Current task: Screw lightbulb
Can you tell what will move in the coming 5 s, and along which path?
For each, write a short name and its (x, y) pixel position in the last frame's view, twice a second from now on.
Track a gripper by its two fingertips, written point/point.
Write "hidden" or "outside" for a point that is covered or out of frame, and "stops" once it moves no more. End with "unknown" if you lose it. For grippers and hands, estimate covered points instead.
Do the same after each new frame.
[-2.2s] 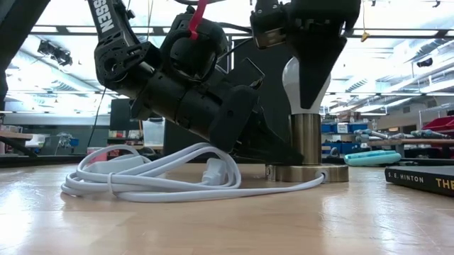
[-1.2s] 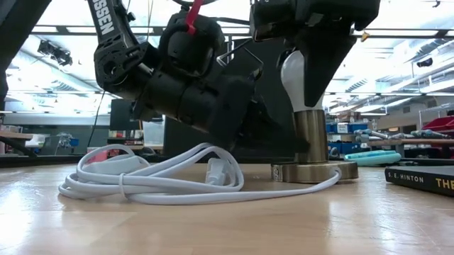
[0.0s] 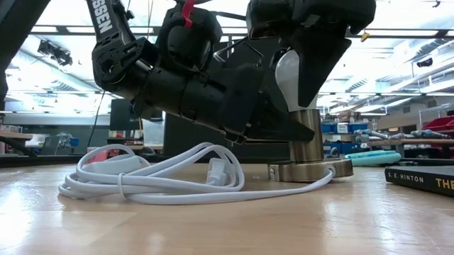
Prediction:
robot's left gripper: (304, 139)/(313, 136) (305, 139)/(313, 136) (303, 142)/(311, 139) (304, 141)/(312, 138) (303, 144)/(311, 142) (302, 145)/(310, 144) stops
robot's right gripper: (304, 105)/(291, 112) (321, 109)/(289, 111) (317, 114)/(278, 108) (316, 83)/(264, 80) (335, 71)/(285, 74) (321, 95)/(272, 95) (305, 104)/(272, 103) (312, 103)/(304, 111) (282, 101)/(308, 113) (277, 99)/(311, 113) (285, 111)/(310, 120)

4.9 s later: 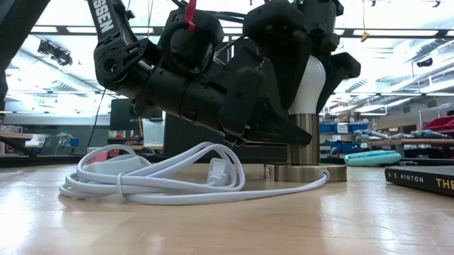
robot's right gripper: (286, 109)/(312, 118) (284, 111)/(306, 120) (299, 110)/(299, 119) (319, 113)/(287, 117) (316, 119)/(280, 117) (318, 86)/(273, 91) (371, 60)/(330, 74) (370, 95)/(346, 84) (346, 111)/(356, 116) (299, 86)/(316, 105) (291, 99)/(311, 115)

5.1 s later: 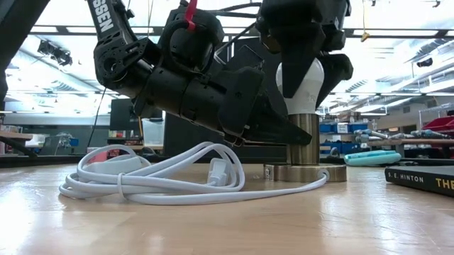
robot's right gripper: (288, 97)/(309, 114) (289, 108)/(306, 118) (283, 104)/(298, 112) (291, 111)/(300, 117) (312, 109)/(295, 116) (322, 113)/(281, 112) (319, 107)/(280, 106) (310, 40)/(272, 50) outside/(290, 15) (327, 40)/(327, 44) (316, 80)/(324, 80)

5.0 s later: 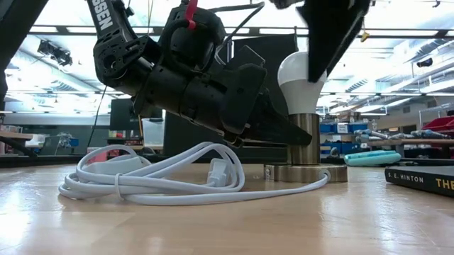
robot's right gripper: (316, 80)/(324, 80) (286, 108)/(294, 108) (296, 111)/(292, 113) (310, 110)/(290, 113) (323, 109)/(285, 108) (315, 102)/(274, 92) (329, 64)/(295, 61) (337, 58)/(331, 66) (301, 88)/(309, 97) (288, 111)/(296, 114) (300, 110)/(292, 115)

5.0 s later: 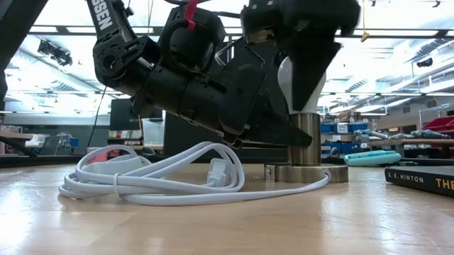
robot's right gripper: (300, 110)/(292, 115) (318, 110)/(290, 115) (319, 117)/(281, 114) (320, 98)/(277, 95) (361, 75)/(337, 83) (308, 69)/(323, 79) (284, 79)/(310, 88) (287, 102)/(310, 110) (293, 101)/(307, 109) (312, 99)/(300, 108) (324, 104)/(283, 99)

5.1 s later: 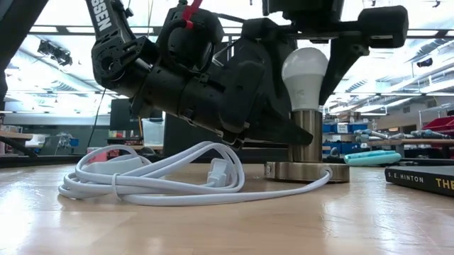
robot's right gripper: (322, 104)/(281, 98) (324, 56)/(282, 59) (328, 39)/(338, 54) (316, 70)/(340, 79) (283, 91)/(309, 100) (294, 105)/(313, 113) (294, 108)/(305, 115) (319, 106)/(300, 113) (324, 114)/(288, 109) (327, 68)/(296, 70) (359, 23)/(349, 39)

